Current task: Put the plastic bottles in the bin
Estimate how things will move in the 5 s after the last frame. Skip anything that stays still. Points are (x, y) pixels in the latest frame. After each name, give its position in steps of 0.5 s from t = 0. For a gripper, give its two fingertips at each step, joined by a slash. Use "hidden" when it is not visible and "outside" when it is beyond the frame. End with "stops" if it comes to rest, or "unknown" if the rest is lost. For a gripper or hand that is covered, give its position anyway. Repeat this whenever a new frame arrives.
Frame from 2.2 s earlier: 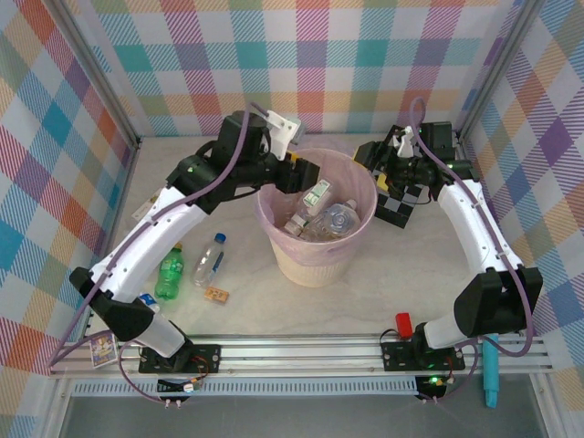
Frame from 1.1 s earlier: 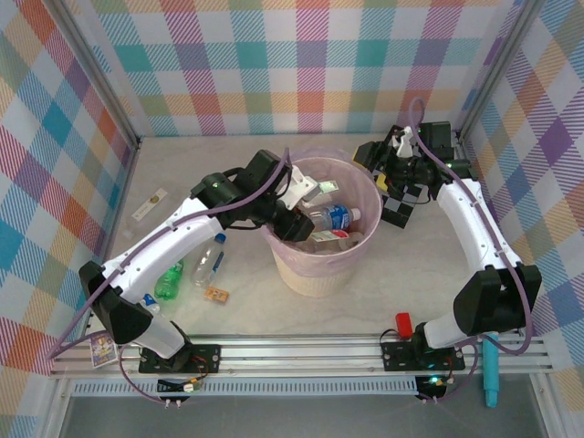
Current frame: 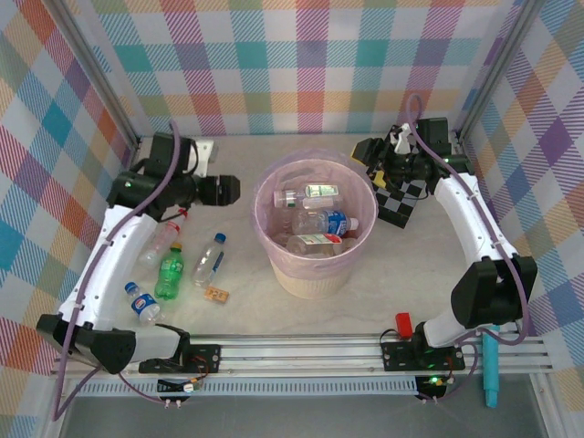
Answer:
clear bottle with blue cap: (210, 261) (210, 261) (211, 262) (212, 252) (208, 226) (203, 161) (265, 146) (300, 179) (307, 213) (307, 226) (303, 228)
Pepsi bottle with white cap: (324, 223) (324, 223) (324, 223) (324, 223) (324, 223) (324, 223) (324, 223) (324, 223) (327, 227) (330, 233) (330, 235)
clear bottle with red and white label: (316, 245) (316, 245) (316, 245) (316, 245) (316, 245) (316, 245) (316, 245) (316, 245) (318, 245) (324, 244) (330, 241)
robot's left gripper: (210, 188)/(236, 189) (204, 249)/(236, 247) (202, 251)/(230, 251) (210, 247)/(227, 247) (206, 214)/(223, 214) (201, 148)/(220, 152) (268, 117)/(286, 131) (315, 169)/(325, 185) (319, 202)/(327, 216) (318, 210)/(329, 226) (318, 191)/(336, 212)
robot's right gripper: (352, 157)/(370, 176) (353, 157)/(370, 176) (353, 159)/(371, 178) (354, 161)/(373, 179) (356, 160)/(375, 177) (357, 159)/(376, 177) (358, 162)/(377, 179) stops

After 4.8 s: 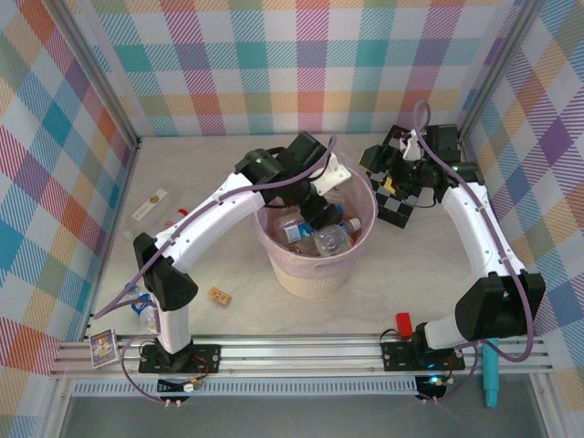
clear bottle with red cap: (162, 239) hidden hidden hidden (162, 240) (169, 243) (184, 241) (189, 208) (207, 159) (247, 168) (295, 217)
green bottle with yellow cap: hidden (170, 273) (170, 273) (170, 273) (170, 273) (175, 273) (197, 284) (202, 287) stops
robot's left gripper: (319, 200)/(335, 221) (294, 166)/(317, 185) (168, 175)/(199, 168) (157, 222)/(185, 207) (162, 225)/(189, 217) (175, 224)/(195, 223) (187, 214)/(197, 214) (190, 191)/(198, 190) (178, 112)/(187, 110) (264, 117)/(269, 122) (301, 186)/(305, 192)
robot's right gripper: (361, 163)/(380, 181) (361, 162)/(381, 180) (361, 163)/(379, 181) (361, 163)/(380, 181) (362, 163)/(381, 181) (364, 163)/(383, 181) (368, 162)/(387, 180) (369, 158)/(388, 175) (373, 125)/(393, 128) (369, 131)/(387, 136) (369, 132)/(388, 138)

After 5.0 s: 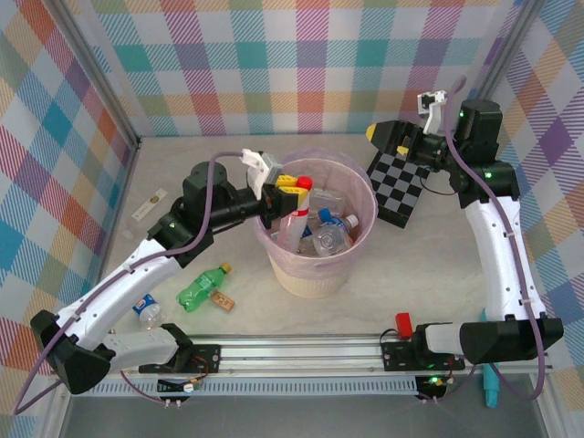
clear bottle with red cap: (295, 217) (295, 217) (306, 217) (313, 222) (313, 226) (312, 230) stops
square clear bottle with cream label: (149, 209) (149, 209) (149, 209) (149, 209) hidden hidden hidden (149, 209) (149, 209) (154, 211) (156, 223)
Pepsi bottle with white cap: (329, 235) (329, 235) (329, 235) (329, 235) (329, 238) (329, 242) stops
robot's left gripper: (301, 185)/(305, 191) (292, 181)/(307, 202) (318, 142)/(327, 147) (327, 170)/(331, 172) (289, 168)/(293, 170) (235, 171)/(239, 170) (199, 181)/(214, 177) (149, 195)/(181, 188) (143, 182)/(174, 180) (158, 200)/(185, 196) (166, 215)/(194, 209)
robot's right gripper: (369, 132)/(388, 138) (369, 133)/(387, 139) (368, 133)/(386, 140) (367, 138)/(385, 146) (344, 156)/(356, 158) (321, 196)/(327, 196) (309, 186)/(320, 185) (339, 156)/(359, 158) (364, 169)/(385, 176) (365, 171)/(387, 179) (367, 173)/(389, 182)

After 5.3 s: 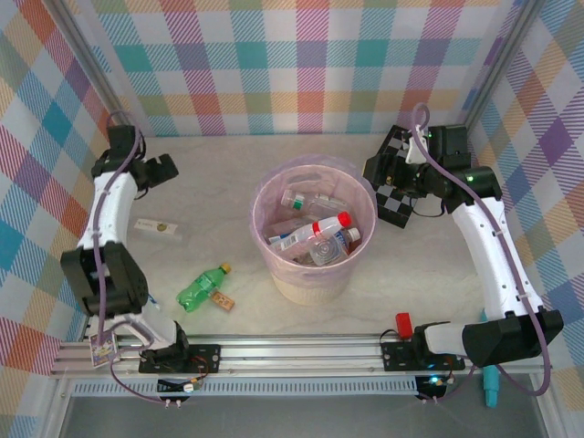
square clear bottle with cream label: (157, 230) (158, 228) (159, 226) (174, 199) (220, 151) (262, 156) (281, 173) (289, 180) (297, 187) (288, 224) (287, 223)
robot's left gripper: (137, 187)/(167, 172) (147, 242)/(166, 216) (162, 240)/(172, 222) (181, 201)/(193, 191) (225, 162)/(238, 161) (264, 177)/(274, 186) (270, 177)/(280, 188) (254, 157)/(276, 170) (251, 183)/(268, 177) (259, 190)/(275, 184) (260, 188)/(275, 182)
robot's right gripper: (366, 171)/(388, 179) (365, 171)/(387, 179) (368, 173)/(390, 181) (367, 166)/(388, 174) (335, 132)/(354, 138) (283, 112)/(303, 118) (285, 117)/(292, 120) (294, 109)/(300, 109) (300, 137)/(305, 134) (280, 198)/(282, 189) (281, 207)/(282, 197)

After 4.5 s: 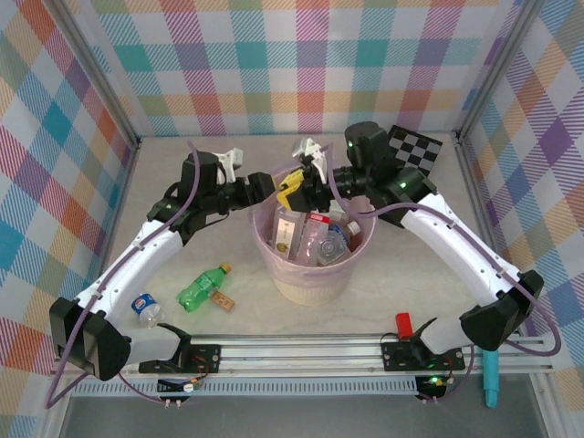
square clear bottle with cream label: (288, 224) (287, 223) (291, 218) (297, 211) stops
green bottle with yellow cap: (202, 287) (202, 287) (202, 287) (202, 287) (202, 287) (202, 287) (202, 288) (199, 289) (198, 291) (202, 288) (205, 252)
robot's left gripper: (259, 191)/(275, 184) (260, 188)/(275, 182) (244, 177)/(265, 171) (213, 190)/(241, 186) (199, 227)/(234, 228) (194, 270)/(228, 264) (191, 278)/(225, 270) (190, 277)/(223, 270) (188, 278)/(219, 270) (192, 277)/(211, 272) (195, 251)/(212, 246)
robot's right gripper: (280, 197)/(281, 189) (281, 207)/(282, 198) (280, 185)/(284, 178) (306, 174)/(318, 169) (313, 146)/(336, 138) (344, 144)/(370, 140) (345, 145)/(372, 142) (346, 146)/(373, 143) stops

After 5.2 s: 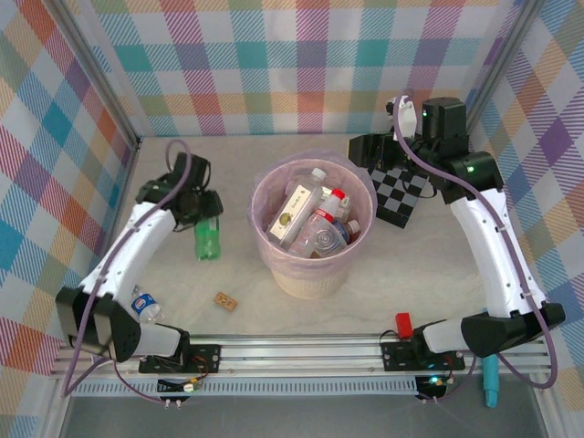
green bottle with yellow cap: (206, 231) (247, 190) (273, 169) (276, 179) (278, 189) (280, 194) stops
robot's left gripper: (195, 214)/(213, 208) (222, 136)/(240, 136) (285, 159)/(302, 164) (281, 174)/(298, 178) (276, 168)/(303, 174) (224, 155)/(253, 156) (140, 245)/(169, 229) (135, 278)/(165, 253) (137, 303)/(158, 271) (127, 317)/(135, 282) (142, 317)/(149, 288)
robot's right gripper: (351, 146)/(378, 143) (353, 156)/(380, 154) (353, 159)/(379, 158) (352, 159)/(379, 157) (350, 160)/(376, 159) (349, 158)/(375, 156) (346, 157)/(372, 157) (347, 156)/(370, 159) (351, 157)/(372, 166) (347, 152)/(367, 161) (347, 152)/(367, 162)

